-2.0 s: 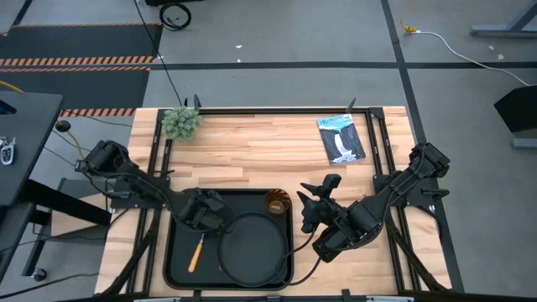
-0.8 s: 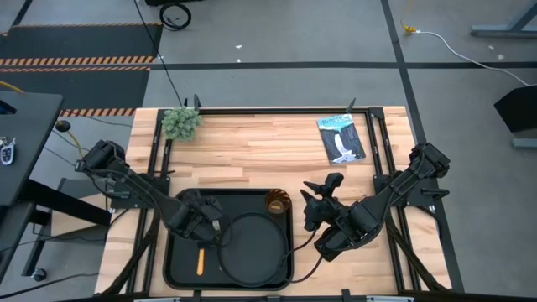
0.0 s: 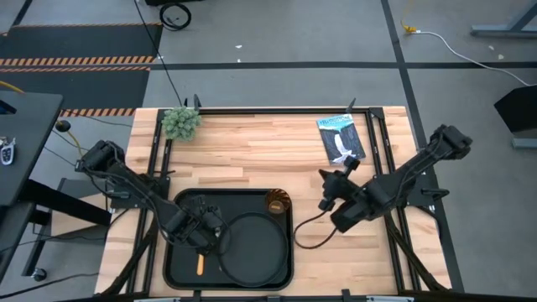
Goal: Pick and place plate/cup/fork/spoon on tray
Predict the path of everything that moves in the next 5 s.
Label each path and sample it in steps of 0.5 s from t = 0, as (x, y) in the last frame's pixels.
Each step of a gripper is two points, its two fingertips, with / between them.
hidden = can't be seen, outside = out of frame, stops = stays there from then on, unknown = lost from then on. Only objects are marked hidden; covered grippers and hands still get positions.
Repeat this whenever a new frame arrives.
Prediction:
left gripper: (212, 256)/(218, 253) (212, 270)/(218, 266) (215, 274)/(220, 271) (220, 272)/(226, 268) (225, 270)/(230, 267) (222, 270)/(227, 268) (221, 270)/(226, 268) (216, 271)/(220, 268) (211, 271)/(215, 269) (206, 272)/(210, 270) (205, 272)/(209, 271)
right gripper: (318, 171)/(319, 169) (329, 170)/(330, 168) (332, 173)/(332, 172) (330, 180)/(330, 178) (328, 190)/(328, 188) stops

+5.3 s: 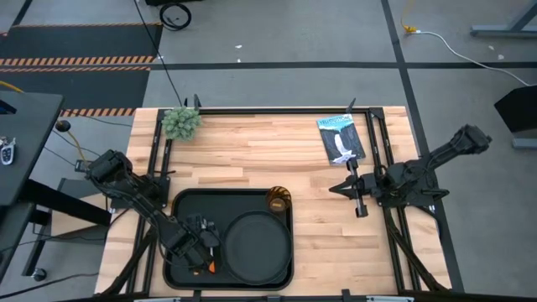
left gripper: (204, 273)/(208, 271) (205, 241)/(207, 239) (205, 209)/(206, 206) (209, 191)/(209, 189) (213, 177)/(213, 175) (212, 169)/(212, 168) (210, 167)/(210, 165) (212, 173)/(212, 172) stops
right gripper: (328, 190)/(328, 189) (330, 184)/(330, 182) (331, 177)/(331, 176) stops

